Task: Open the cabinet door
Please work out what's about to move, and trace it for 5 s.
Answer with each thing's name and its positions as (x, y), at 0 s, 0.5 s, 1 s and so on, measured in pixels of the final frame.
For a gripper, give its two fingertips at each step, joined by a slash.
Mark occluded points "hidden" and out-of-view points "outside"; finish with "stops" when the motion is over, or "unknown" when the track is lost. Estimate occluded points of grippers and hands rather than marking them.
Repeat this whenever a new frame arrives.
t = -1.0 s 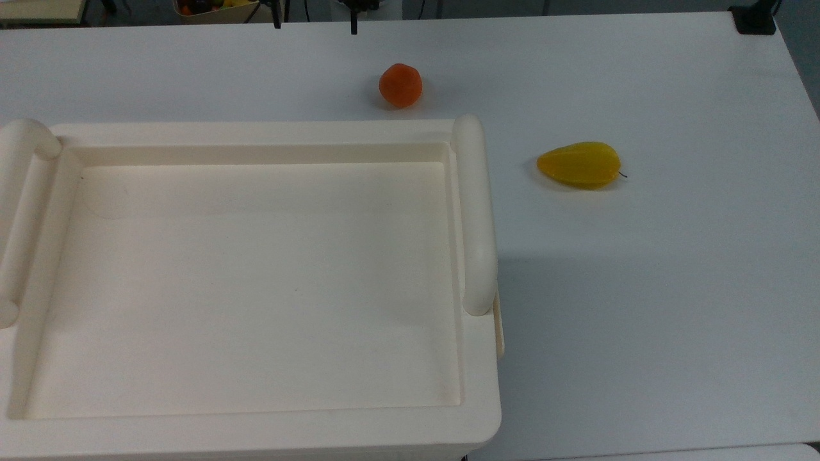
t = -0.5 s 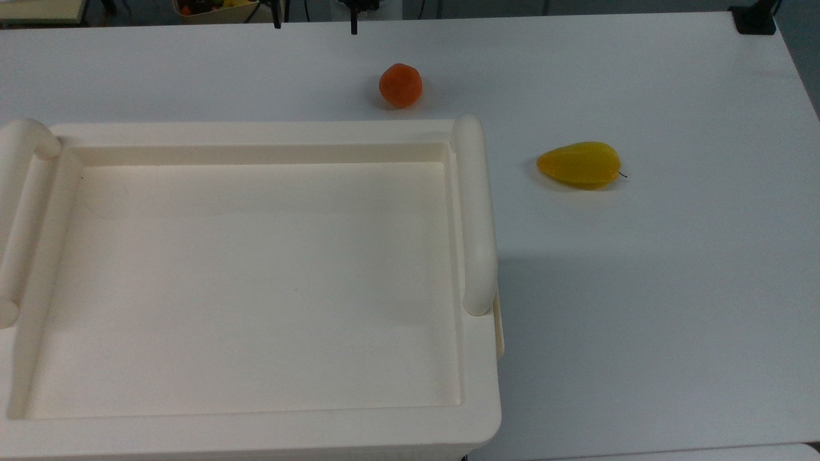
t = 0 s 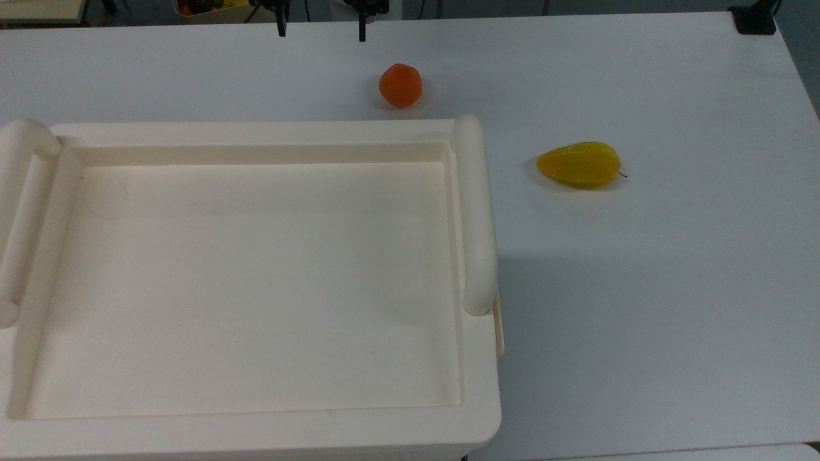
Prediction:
gripper: (289, 32)/(360, 35) (325, 92)/(403, 92) (355, 149)/(434, 150) (367, 179)/(432, 179) (393, 186)/(428, 185) (399, 188)/(412, 188) (399, 185)/(412, 185) (397, 169)/(410, 169) (374, 143)/(413, 145) (344, 76)/(411, 82) (337, 31)/(418, 36)

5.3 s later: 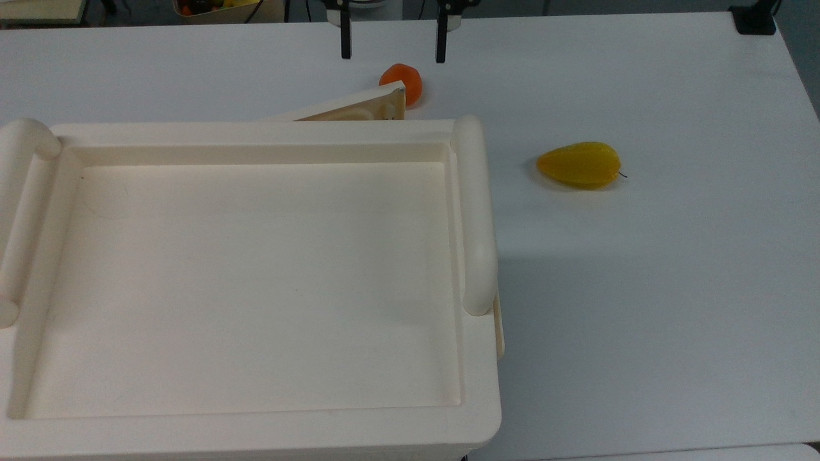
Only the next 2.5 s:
cream cabinet door: (278, 152) (271, 141) (250, 119) (219, 100) (193, 90) (177, 86)
gripper: (351, 57)/(435, 60) (361, 105)/(445, 108) (337, 71)/(423, 79) (301, 24)/(379, 36) (288, 26)/(361, 34) (280, 24)/(349, 33)

